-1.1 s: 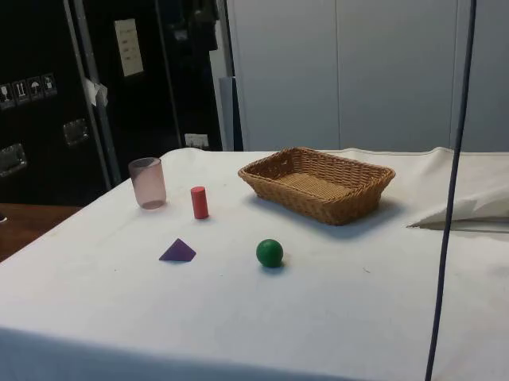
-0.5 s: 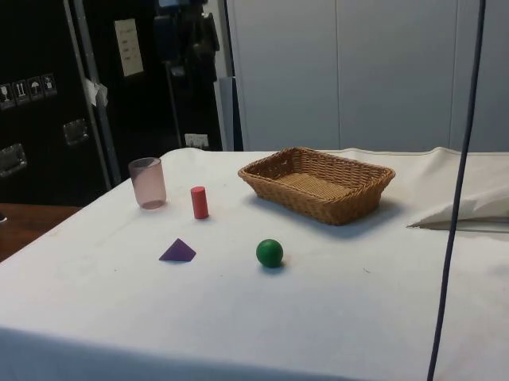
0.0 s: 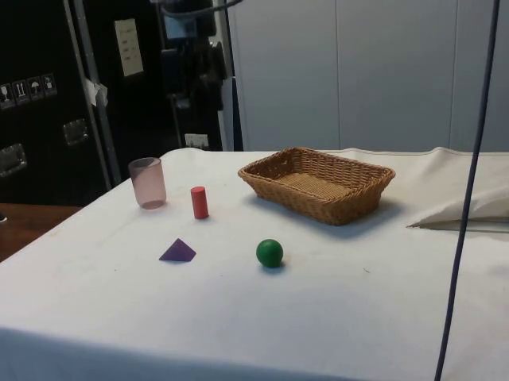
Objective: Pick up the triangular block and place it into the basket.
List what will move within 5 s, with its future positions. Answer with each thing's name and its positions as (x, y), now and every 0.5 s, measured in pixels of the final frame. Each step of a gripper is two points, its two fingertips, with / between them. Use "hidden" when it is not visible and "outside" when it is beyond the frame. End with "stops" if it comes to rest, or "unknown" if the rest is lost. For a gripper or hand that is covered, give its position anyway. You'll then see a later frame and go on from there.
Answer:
purple triangular block: (178, 252) (178, 252) (178, 252) (178, 252) (178, 252) (178, 252) (175, 249) (172, 224) (175, 202) (194, 194) (209, 176)
black robot gripper: (186, 124)/(216, 109) (168, 158)/(198, 142) (157, 187)/(188, 168) (154, 214)/(184, 193) (154, 243)/(182, 219) (158, 258)/(180, 236) (164, 255)/(174, 244) (160, 231)/(171, 220) (163, 208)/(173, 198) (183, 200)/(193, 191) (198, 182)/(208, 174)

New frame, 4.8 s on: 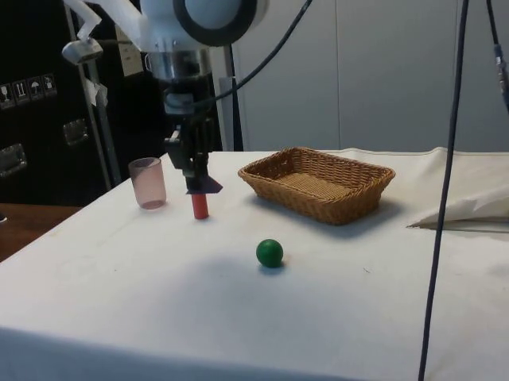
purple triangular block: (204, 185) (215, 164) (237, 150) (261, 143) (283, 147) (304, 159) (310, 169) (312, 179) (311, 187) (310, 192) (310, 192)
black robot gripper: (194, 191)/(204, 182) (205, 169)/(214, 161) (228, 155)/(236, 148) (252, 147)/(259, 140) (275, 151)/(282, 145) (297, 163)/(303, 157) (303, 174)/(309, 167) (306, 183)/(311, 177) (303, 183)/(313, 170) (298, 174)/(311, 158) (290, 152)/(304, 138)

